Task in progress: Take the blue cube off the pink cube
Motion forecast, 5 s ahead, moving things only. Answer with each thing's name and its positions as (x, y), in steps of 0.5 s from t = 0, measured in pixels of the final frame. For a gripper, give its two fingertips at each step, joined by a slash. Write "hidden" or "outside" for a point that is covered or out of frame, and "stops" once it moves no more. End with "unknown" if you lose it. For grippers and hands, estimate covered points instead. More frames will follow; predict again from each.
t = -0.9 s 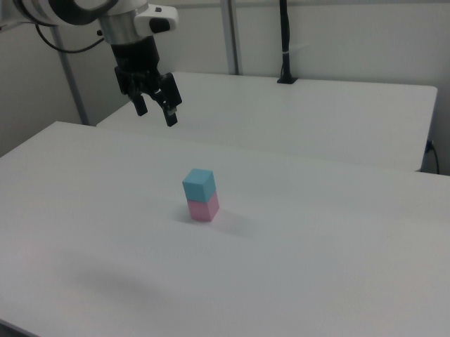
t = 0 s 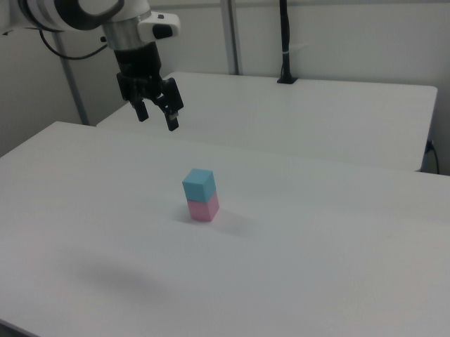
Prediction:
blue cube: (199, 185) (199, 185) (199, 185) (199, 185) (199, 185) (199, 185) (199, 185) (199, 185) (199, 185) (201, 181) (209, 178)
gripper: (173, 128)/(145, 120) (172, 130)/(144, 122) (184, 136)/(156, 132) (192, 150)/(164, 145) (196, 165)/(169, 160) (199, 180)/(172, 174) (202, 181)/(175, 175) (205, 181)/(178, 176) (208, 181)/(181, 177) (205, 188)/(188, 185) (211, 179)/(195, 175)

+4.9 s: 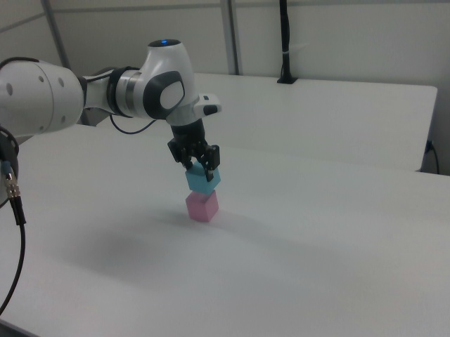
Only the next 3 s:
blue cube: (203, 178) (226, 179) (249, 184) (269, 198) (270, 203) (271, 206) (271, 206)
gripper: (210, 180)/(193, 176) (227, 178)/(210, 174) (256, 188)/(239, 185) (276, 200)/(258, 197) (284, 205)/(259, 202) (287, 199)/(258, 196) (267, 170)/(241, 162)

